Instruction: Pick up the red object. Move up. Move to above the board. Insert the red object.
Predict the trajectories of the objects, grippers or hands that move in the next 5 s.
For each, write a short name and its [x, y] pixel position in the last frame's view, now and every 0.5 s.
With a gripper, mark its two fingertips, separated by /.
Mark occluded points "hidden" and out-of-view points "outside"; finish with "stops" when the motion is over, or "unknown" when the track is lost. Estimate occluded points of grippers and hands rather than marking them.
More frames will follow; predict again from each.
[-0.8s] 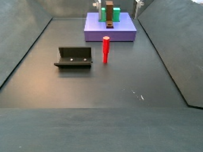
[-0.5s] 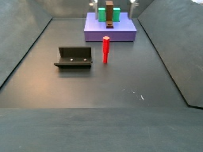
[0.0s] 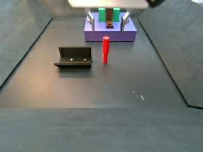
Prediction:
red peg: [106, 49] [106, 49] [106, 49] [106, 49] [107, 50] [107, 50] [107, 50] [107, 34] [108, 15] hidden hidden
gripper: [93, 29]/[120, 30] [92, 35]/[117, 35] [93, 40]/[117, 40] [94, 46]/[118, 46] [101, 48]/[112, 48] [102, 49]/[112, 49] [99, 47]/[110, 47] [99, 45]/[110, 45] [100, 17]/[112, 17] outside outside

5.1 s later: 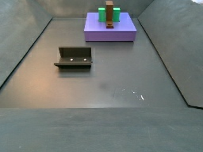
red peg: hidden hidden hidden hidden [106, 6] [110, 10] [111, 12] [112, 14] [112, 16] [112, 18] [111, 20]
gripper: outside outside outside outside [102, 2]/[111, 3] [105, 7]/[114, 8] [106, 10]/[114, 10] [107, 13]/[115, 13] [106, 17]/[114, 18] [105, 17]/[113, 18] [106, 19]/[115, 19]

